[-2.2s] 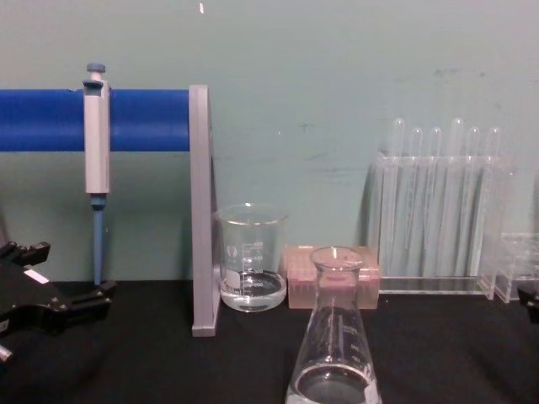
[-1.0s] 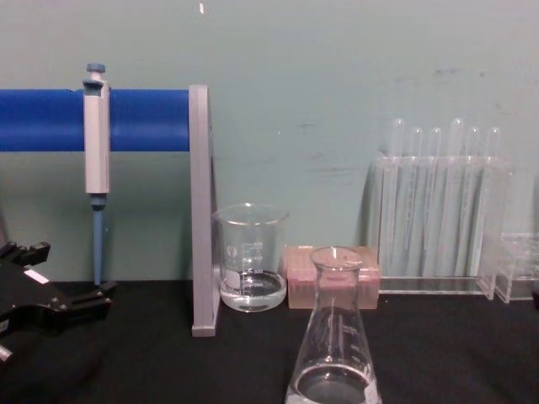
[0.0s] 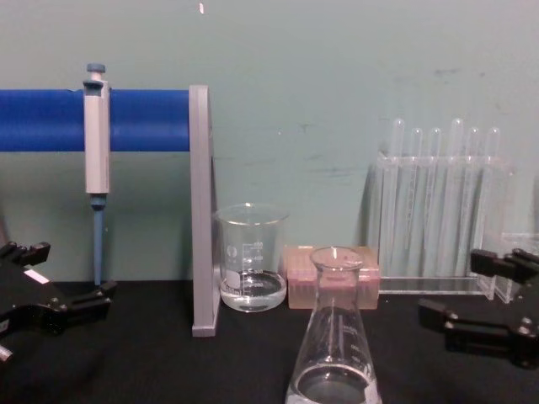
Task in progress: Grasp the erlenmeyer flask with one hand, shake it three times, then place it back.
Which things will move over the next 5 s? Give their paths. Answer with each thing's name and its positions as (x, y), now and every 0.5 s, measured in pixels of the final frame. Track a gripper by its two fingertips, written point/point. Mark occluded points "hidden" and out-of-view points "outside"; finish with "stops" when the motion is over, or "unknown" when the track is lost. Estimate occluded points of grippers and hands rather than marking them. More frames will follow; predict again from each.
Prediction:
robot's right gripper: (429, 308)/(480, 258) (385, 299)/(434, 257) (353, 285)/(401, 252) (327, 282)/(373, 251) (316, 286)/(361, 256) (313, 293)/(357, 262) (310, 296)/(353, 265) (309, 296)/(353, 264) (309, 296)/(353, 264) (309, 295)/(353, 264) (314, 290)/(345, 267)

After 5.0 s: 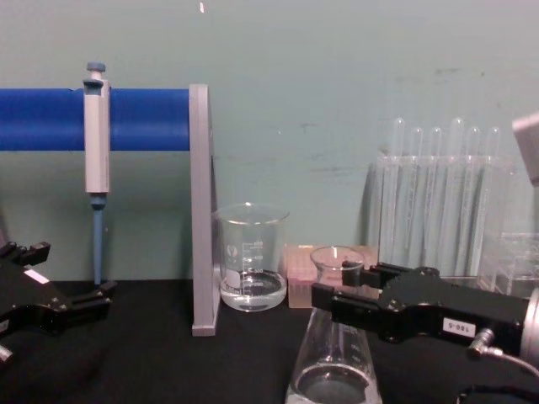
glass erlenmeyer flask: (334, 338) (336, 338) (333, 336) (331, 335) (332, 295) (359, 255) (374, 248) (346, 260) (270, 292) (290, 285) (338, 268)
robot's right gripper: (314, 290)/(345, 267) (320, 286)/(341, 271) (321, 286)/(341, 271) (320, 285)/(341, 271) (317, 237)/(338, 225) (352, 184)/(376, 174) (371, 179)/(396, 170) (351, 184)/(375, 175) (257, 213)/(282, 199) (224, 223)/(251, 207) (265, 205)/(291, 192)

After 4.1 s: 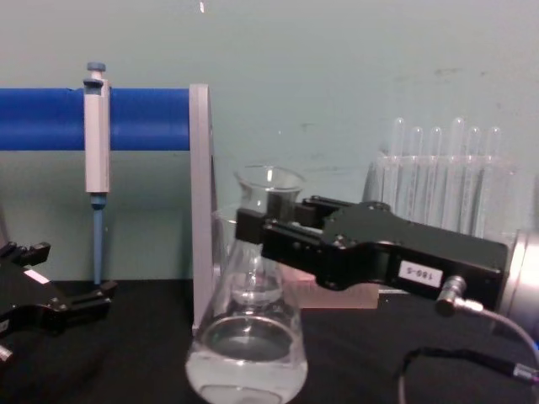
glass erlenmeyer flask: (253, 300) (300, 282) (347, 264) (405, 248) (485, 243) (487, 245) (396, 257) (301, 280) (261, 295) (284, 283) (383, 258)
robot's right gripper: (242, 218)/(268, 203) (226, 221)/(252, 205) (284, 200)/(310, 188) (401, 179)/(428, 171) (494, 179)/(522, 172) (503, 179)/(531, 173) (396, 182)/(421, 174) (285, 207)/(310, 195) (249, 216)/(275, 203) (272, 208)/(297, 196) (357, 185)/(382, 176)

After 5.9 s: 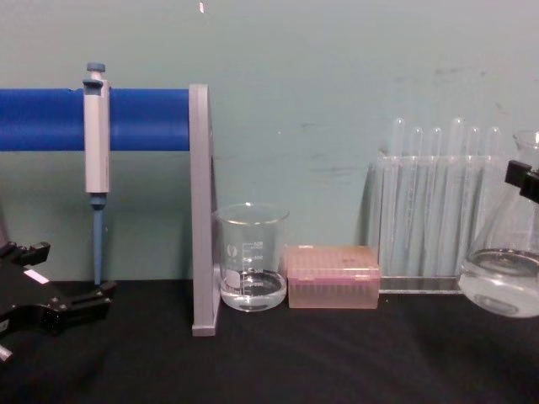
glass erlenmeyer flask: (516, 233) (499, 238) (448, 241) (393, 249) (355, 260) (342, 265) (341, 264) (339, 276) (333, 297) (328, 318) (326, 326)
robot's right gripper: (515, 169)/outside (499, 174)/(526, 168) (449, 175)/(475, 168) (389, 182)/(414, 174) (343, 191)/(368, 181) (335, 195)/(359, 185) (334, 193)/(358, 183) (332, 200)/(356, 190) (323, 232)/(346, 221) (315, 253)/(339, 241) (311, 269)/(334, 256)

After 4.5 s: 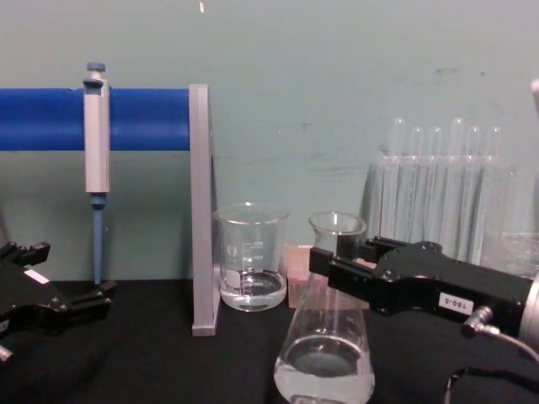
glass erlenmeyer flask: (328, 318) (326, 326) (324, 334) (323, 339) stops
robot's right gripper: (315, 253)/(339, 241) (311, 269)/(334, 256) (308, 283)/(330, 269) (307, 287)/(329, 273) (307, 291)/(329, 277) (307, 292)/(330, 277) (308, 292)/(330, 278) (305, 299)/(333, 281) (295, 304)/(343, 273) stops

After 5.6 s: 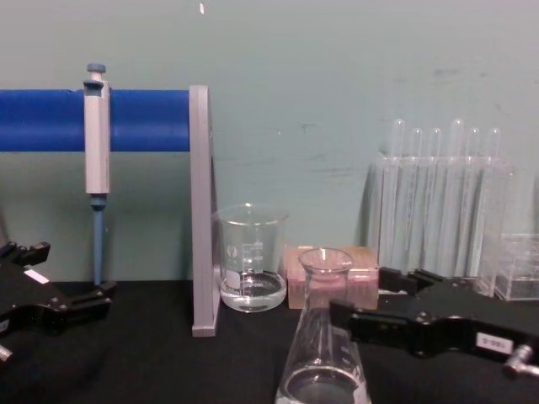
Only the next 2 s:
robot's right gripper: (331, 306)/(379, 274) (414, 279)/(468, 254) (439, 264)/(500, 238) (438, 269)/(500, 246) (437, 267)/(499, 244)

